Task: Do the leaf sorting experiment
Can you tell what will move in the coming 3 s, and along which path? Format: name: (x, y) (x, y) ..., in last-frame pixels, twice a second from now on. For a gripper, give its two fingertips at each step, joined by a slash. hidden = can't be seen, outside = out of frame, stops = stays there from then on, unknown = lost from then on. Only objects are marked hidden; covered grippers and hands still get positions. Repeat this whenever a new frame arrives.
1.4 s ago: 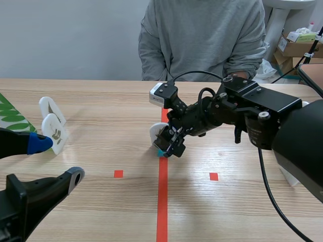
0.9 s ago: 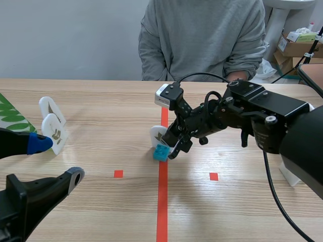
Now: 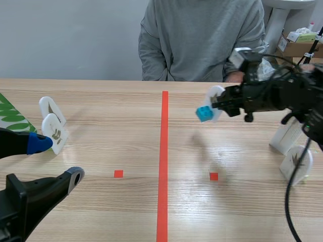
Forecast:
white leaf card with blue brick base: (211, 105) (267, 131) (270, 136) (270, 143) stops
robot's left gripper: (57, 148)/(83, 173) (57, 148)/(83, 173) (57, 148)/(83, 173) (57, 148)/(83, 173) (57, 148)/(83, 173) (58, 148)/(84, 172) (59, 139)/(86, 162)
robot's right gripper: (214, 99)/(216, 98) (270, 123)/(272, 123) (270, 128)/(280, 129) (263, 128)/(286, 130) (274, 123)/(306, 120) (296, 112)/outside (287, 125)/(318, 108)

